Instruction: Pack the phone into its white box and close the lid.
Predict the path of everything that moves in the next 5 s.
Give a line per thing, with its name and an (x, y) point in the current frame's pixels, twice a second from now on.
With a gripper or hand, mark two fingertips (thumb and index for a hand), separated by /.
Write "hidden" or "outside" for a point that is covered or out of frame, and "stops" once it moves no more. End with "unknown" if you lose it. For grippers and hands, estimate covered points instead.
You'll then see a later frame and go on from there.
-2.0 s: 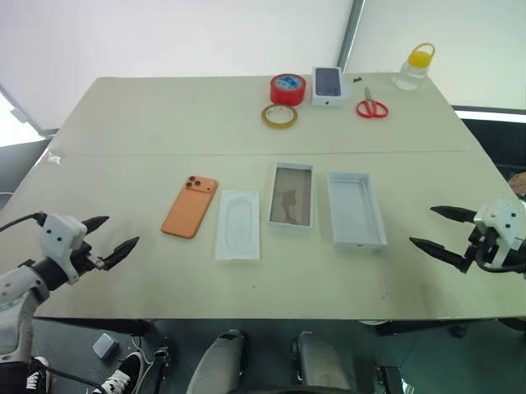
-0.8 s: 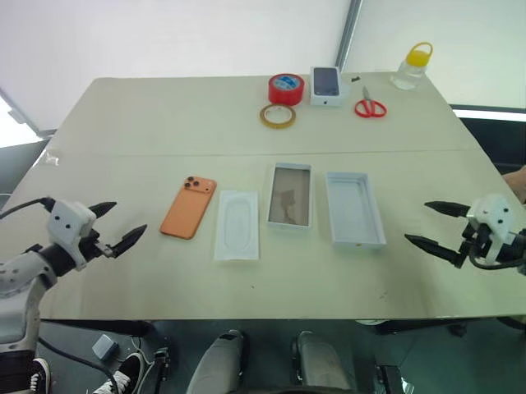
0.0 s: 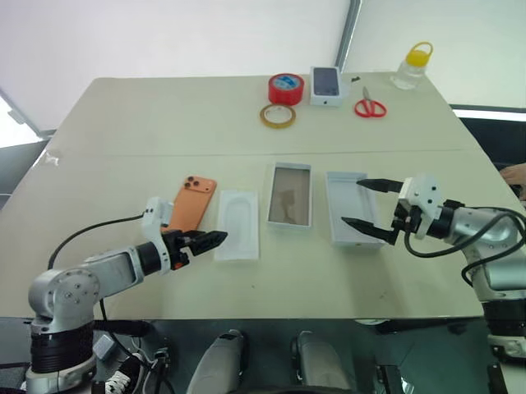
white insert tray: (238, 225) (238, 225) (238, 225) (234, 216) (227, 204) (220, 195) (229, 181) (241, 191) (253, 205) (264, 215) (262, 216)
white box base: (291, 197) (291, 197) (291, 197) (291, 197) (291, 197) (291, 197) (269, 209) (262, 217) stops
left gripper: (220, 233)/(228, 234) (233, 231)/(238, 228) (235, 236)/(238, 235) (225, 230)/(227, 228) (211, 221)/(214, 219) (205, 213)/(207, 211) (214, 199)/(216, 198) (225, 209)/(228, 207) (239, 220)/(242, 218) (229, 213)/(240, 214) (179, 192)/(201, 197)
right gripper: (356, 182)/(341, 218) (356, 181)/(340, 217) (356, 181)/(340, 217) (322, 185)/(310, 221) (284, 194)/(276, 231) (278, 221)/(277, 231) (259, 238)/(257, 243) (276, 220)/(271, 244) (312, 194)/(303, 229) (301, 188)/(293, 213) (269, 192)/(266, 199)
human hand: (501, 172)/(505, 181) (501, 169)/(504, 177) (503, 172)/(511, 185) outside outside outside (512, 176)/(510, 185) stops

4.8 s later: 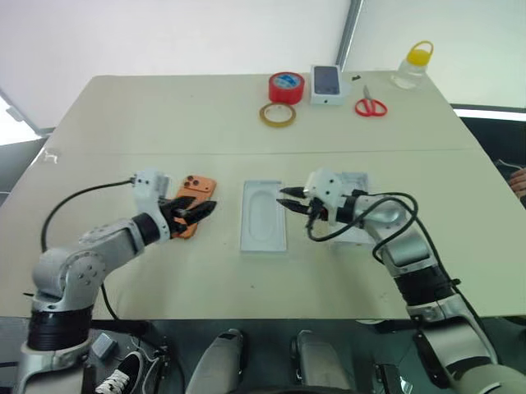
orange phone: (189, 207) (186, 207) (181, 208) (184, 209) (187, 208) (190, 204) (189, 197) (187, 189) (185, 181) (194, 181) (203, 182)
white insert tray: (263, 216) (261, 216) (256, 216) (254, 216) (253, 217) (253, 217) (253, 217) (253, 217) (253, 217) (252, 209) (251, 201)
white box base: (262, 217) (262, 217) (256, 217) (254, 217) (253, 218) (253, 218) (253, 218) (253, 218) (253, 218) (252, 210) (251, 203)
left gripper: (196, 198)/(217, 202) (154, 182)/(177, 190) (173, 206)/(178, 204) (179, 212)/(186, 210) (187, 214)/(192, 212) (192, 212)/(195, 210) (193, 205)/(195, 204) (192, 196)/(195, 195) (192, 186)/(194, 185) (200, 188)/(202, 186) (209, 189)/(211, 188)
right gripper: (279, 190)/(276, 200) (252, 195)/(251, 197) (200, 205)/(199, 209) (201, 210)/(201, 213) (204, 212)/(203, 215) (206, 212)/(205, 216) (216, 218)/(216, 228) (232, 227)/(232, 248) (244, 240)/(246, 268) (244, 231)/(245, 256) (244, 223)/(243, 244)
human hand: (512, 174)/(508, 182) (510, 172)/(506, 181) (503, 170)/(499, 178) stops

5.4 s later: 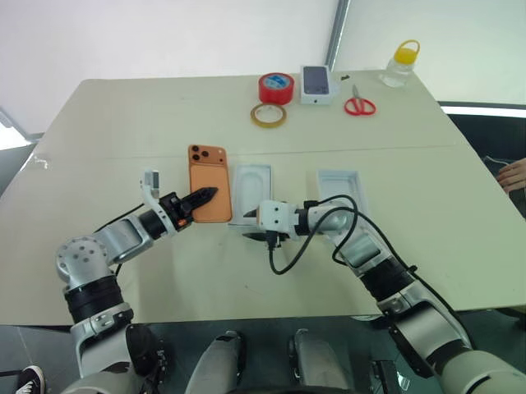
orange phone: (210, 183) (199, 180) (210, 184) (232, 189) (249, 191) (249, 194) (249, 194) (250, 194) (258, 196) (290, 206) (323, 218)
white box base: (251, 197) (251, 197) (251, 197) (251, 197) (251, 197) (251, 197) (251, 197) (251, 197) (257, 199) (290, 208) (323, 220)
white box lid with orange phone picture: (346, 208) (346, 208) (346, 208) (346, 208) (346, 208) (346, 208) (346, 208) (346, 208) (350, 209) (367, 213) (384, 215)
left gripper: (215, 190)/(218, 189) (205, 186)/(208, 184) (216, 190)/(218, 188) (237, 197)/(239, 195) (251, 194)/(255, 192) (249, 193)/(255, 190) (236, 192)/(241, 189) (220, 191)/(223, 189) (224, 194)/(226, 193) (262, 209)/(264, 207) (299, 225)/(301, 223)
right gripper: (243, 216)/(242, 235) (245, 193)/(244, 211) (251, 183)/(250, 186) (263, 185)/(262, 188) (299, 179)/(298, 181) (294, 178)/(293, 181) (289, 181)/(288, 183) (285, 184)/(284, 187) (288, 191)/(287, 193) (316, 209)/(316, 212) (347, 223)/(346, 227)

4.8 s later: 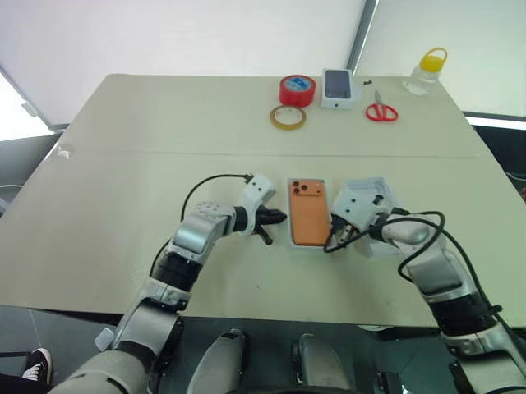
orange phone: (309, 212) (343, 227) (344, 230) (339, 228) stops
white box base: (309, 214) (343, 230) (344, 231) (339, 230) stops
white box lid with orange phone picture: (378, 216) (394, 214) (395, 214) stops
left gripper: (285, 218)/(287, 216) (320, 236)/(321, 234) (321, 237)/(323, 236) (314, 231)/(316, 230) (313, 231)/(315, 230) (310, 231)/(311, 231) (288, 213)/(290, 214) (247, 194)/(259, 217) (232, 198)/(242, 235) (229, 207)/(236, 247) (231, 203)/(241, 241)
right gripper: (334, 219)/(333, 222) (367, 230)/(367, 233) (371, 232)/(370, 236) (365, 234)/(364, 237) (365, 235)/(364, 238) (364, 235)/(363, 238) (372, 218)/(370, 220) (370, 214)/(362, 214) (374, 218)/(363, 224) (374, 229)/(362, 230) (371, 225)/(361, 222)

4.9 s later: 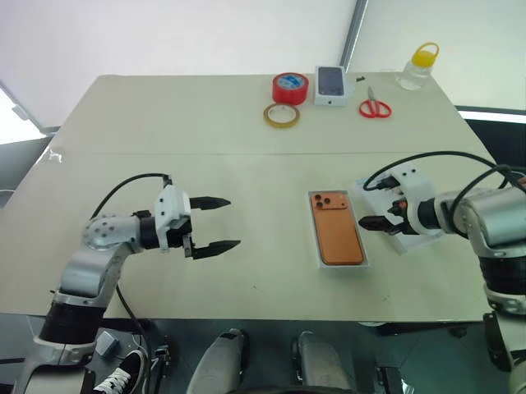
white box lid with orange phone picture: (399, 213) (392, 208) (389, 188) (335, 147) (306, 158) (296, 189) (290, 214) (300, 211) (313, 209) (320, 215) (321, 217)
left gripper: (231, 203)/(241, 241) (233, 203)/(244, 242) (231, 200)/(243, 238) (229, 182)/(245, 217) (235, 181)/(249, 207) (249, 197)/(256, 209) (261, 215)/(264, 217) (285, 215)/(287, 216) (304, 207)/(306, 208) (296, 198)/(297, 199) (292, 204)/(294, 205)
right gripper: (370, 225)/(358, 222) (376, 228)/(373, 221) (373, 203)/(371, 199) (325, 156)/(322, 153) (299, 165)/(296, 163) (289, 196)/(287, 193) (283, 218)/(280, 216) (290, 208)/(286, 205) (337, 179)/(334, 176) (363, 183)/(360, 181) (359, 193)/(357, 192)

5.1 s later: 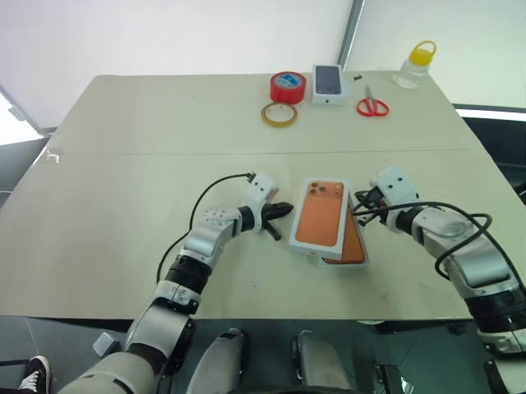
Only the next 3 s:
white box lid with orange phone picture: (321, 217) (334, 218) (340, 222) (343, 226) stops
left gripper: (292, 206)/(294, 207) (305, 214)/(307, 216) (310, 214)/(311, 215) (311, 222)/(313, 223) (306, 190)/(307, 190) (325, 204)/(326, 206) (318, 183)/(321, 184)
right gripper: (357, 195)/(355, 194) (358, 207)/(357, 205) (365, 214)/(363, 213) (366, 222)/(364, 221) (381, 197)/(379, 195) (353, 248)/(351, 246) (353, 188)/(351, 186)

